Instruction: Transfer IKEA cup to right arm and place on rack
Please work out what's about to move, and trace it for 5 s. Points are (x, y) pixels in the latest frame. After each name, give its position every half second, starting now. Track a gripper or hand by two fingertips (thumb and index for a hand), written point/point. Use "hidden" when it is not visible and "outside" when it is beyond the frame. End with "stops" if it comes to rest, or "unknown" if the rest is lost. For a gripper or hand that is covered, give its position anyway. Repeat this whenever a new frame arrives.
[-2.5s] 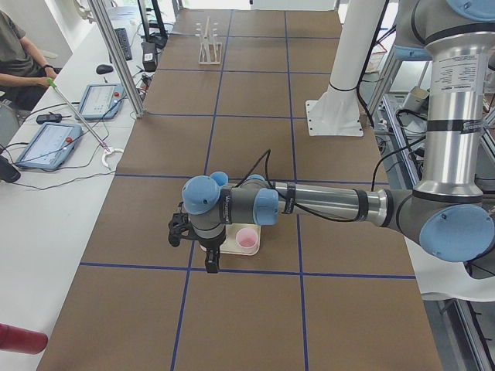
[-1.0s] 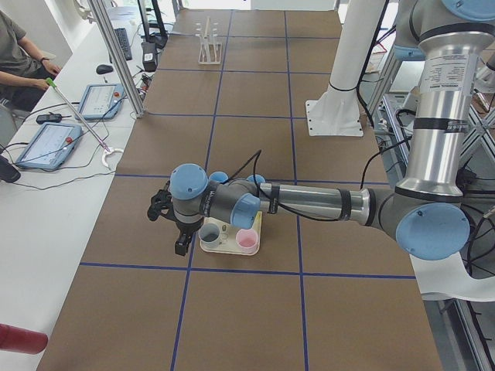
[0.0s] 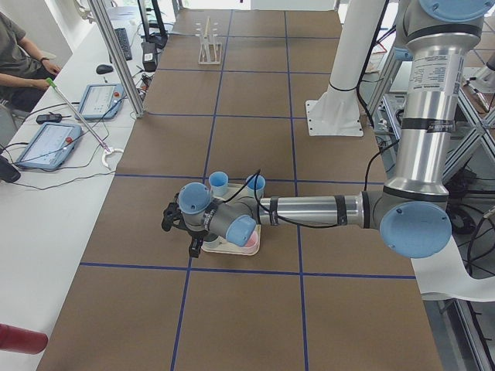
grey cup: (210, 236) (210, 236) (210, 236) (205, 236) (183, 238) (167, 212) (160, 168) (175, 132) (185, 105) (192, 86) (198, 73)
robot's left gripper: (198, 251)/(205, 228) (202, 253)/(210, 230) (206, 249)/(212, 234) (207, 244)/(208, 243) (184, 246)/(184, 246) (153, 225)/(153, 224) (160, 173)/(160, 173) (176, 140)/(176, 140) (190, 116)/(189, 116) (202, 87)/(201, 86) (204, 70)/(204, 69)
robot's right gripper: (242, 4)/outside (242, 4)/(240, 0) (242, 4)/(240, 0) (241, 3)/outside outside (225, 1)/outside (212, 14)/(214, 11) (210, 32)/(214, 34) (219, 50)/(223, 58) (226, 49)/(229, 62) (226, 40)/(229, 57)

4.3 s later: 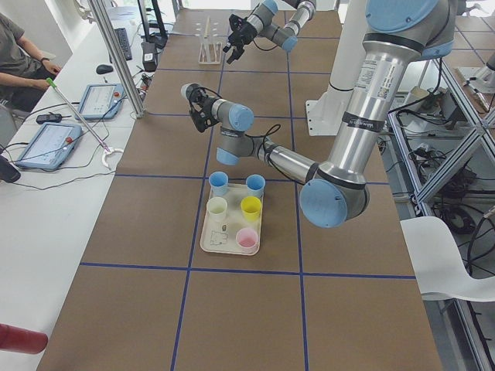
grey cup: (189, 92) (195, 79) (201, 66) (206, 54) (212, 54) (217, 53) (219, 53) (222, 53) (222, 53) (220, 50) (215, 45)
robot's left gripper: (197, 100)/(197, 100) (203, 76)/(203, 76) (207, 65)/(207, 65) (213, 62)/(213, 61) (221, 61)/(220, 61) (223, 60)/(222, 60) (226, 59)/(226, 59) (227, 59)/(227, 58) (227, 59)/(227, 59) (230, 61)/(225, 55) (233, 67)/(224, 53)
robot's right gripper: (224, 52)/(227, 63) (226, 43)/(229, 59) (225, 38)/(228, 56) (221, 36)/(224, 55) (220, 39)/(223, 57) (218, 43)/(221, 61) (217, 43)/(221, 61) (217, 44)/(220, 61) (216, 45)/(220, 61) (215, 46)/(218, 59) (208, 38)/(211, 51)

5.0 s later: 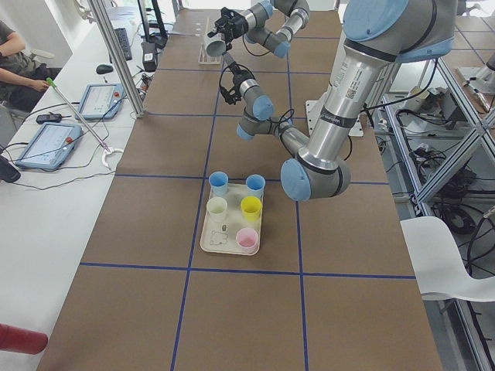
grey cup: (215, 46) (205, 36) (196, 26) (198, 19) (207, 15) (216, 10) (219, 14) stops
hand on the right: outside outside (5, 76)/(11, 84) (15, 76)/(21, 83) (31, 77)/(36, 82) (47, 78)/(52, 80) (52, 77)/(58, 78) (53, 76)/(58, 77) stops
robot's left gripper: (233, 67)/(224, 53) (231, 68)/(224, 53) (219, 69)/(215, 50) (207, 77)/(203, 54) (202, 87)/(199, 63) (202, 89)/(199, 64) (202, 89)/(199, 65) (202, 90)/(199, 65) (202, 92)/(200, 68) stops
robot's right gripper: (209, 38)/(211, 51) (194, 27)/(197, 39) (187, 21)/(191, 27) (194, 14)/(198, 12) (209, 6)/(212, 2) (215, 8)/(218, 3) (215, 17)/(218, 11) stops

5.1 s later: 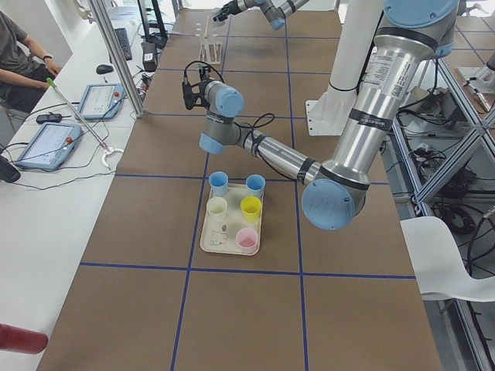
grey cup: (219, 17) (219, 20) (219, 22) (218, 29) stops
hand on the left: (50, 83)/(52, 87) (50, 83)/(52, 87) (50, 83)/(52, 87) (50, 83)/(52, 87) (50, 83)/(52, 87) (50, 82)/(52, 87) (50, 77)/(52, 82) (49, 66)/(52, 71) (48, 59)/(52, 63) stops
robot's left gripper: (203, 95)/(200, 71) (203, 95)/(200, 71) (202, 96)/(200, 72) (203, 95)/(200, 71) (202, 95)/(200, 70) (196, 100)/(196, 75) (185, 126)/(189, 101) (193, 170)/(201, 147) (202, 195)/(211, 174) (200, 214)/(212, 196) (203, 220)/(214, 203)
robot's right gripper: (214, 20)/(217, 14) (214, 21)/(217, 14) (214, 21)/(218, 15) (215, 21)/(218, 13) (214, 20)/(217, 13) (215, 6)/(217, 2) (215, 5)/(217, 5) (210, 6)/(214, 11) (210, 12)/(215, 17) (210, 16)/(215, 21) (211, 19)/(215, 24)

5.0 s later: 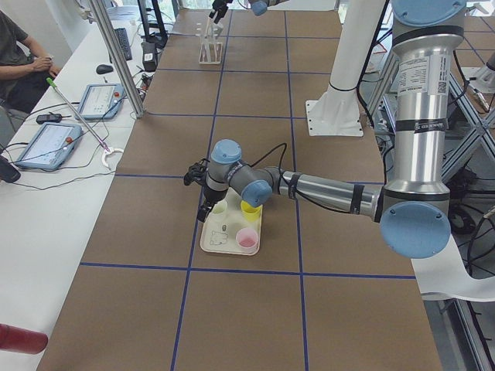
pale cream cup: (217, 208) (217, 208) (218, 208) (220, 207) (215, 203) (201, 194) (188, 185) (177, 149) (176, 113) (190, 82) (204, 54)
robot's left gripper: (203, 220)/(214, 203) (208, 219)/(220, 203) (210, 223)/(221, 209) (212, 218)/(218, 212) (218, 212)/(219, 212) (211, 206)/(211, 206) (189, 194)/(189, 194) (172, 155)/(172, 154) (181, 117)/(181, 117) (195, 89)/(195, 88) (210, 61)/(210, 61)
robot's right gripper: (211, 19)/(215, 24) (211, 19)/(215, 24) (210, 20)/(214, 25) (210, 20)/(214, 25) (210, 19)/(214, 25) (210, 19)/(214, 24) (211, 20)/(215, 25) (210, 27)/(213, 33) (207, 34)/(212, 43) (205, 27)/(211, 41) (207, 20)/(212, 38)

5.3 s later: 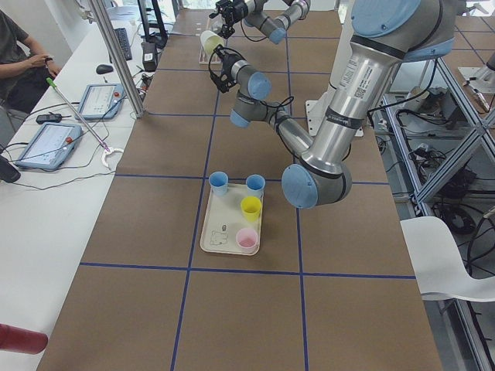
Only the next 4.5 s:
pale cream cup: (211, 42) (213, 40) (216, 39) (219, 38) (222, 37) stops
robot's left gripper: (216, 50)/(216, 50) (217, 48)/(216, 47) (220, 46)/(220, 46) (223, 47)/(223, 46) (226, 44)/(226, 44) (227, 45)/(226, 44) (227, 44)/(227, 44) (228, 44)/(227, 44) (228, 43)/(228, 43) (230, 48)/(226, 42)
robot's right gripper: (210, 19)/(215, 38) (214, 20)/(219, 40) (215, 23)/(220, 43) (216, 25)/(220, 44) (216, 25)/(220, 44) (216, 26)/(221, 45) stops

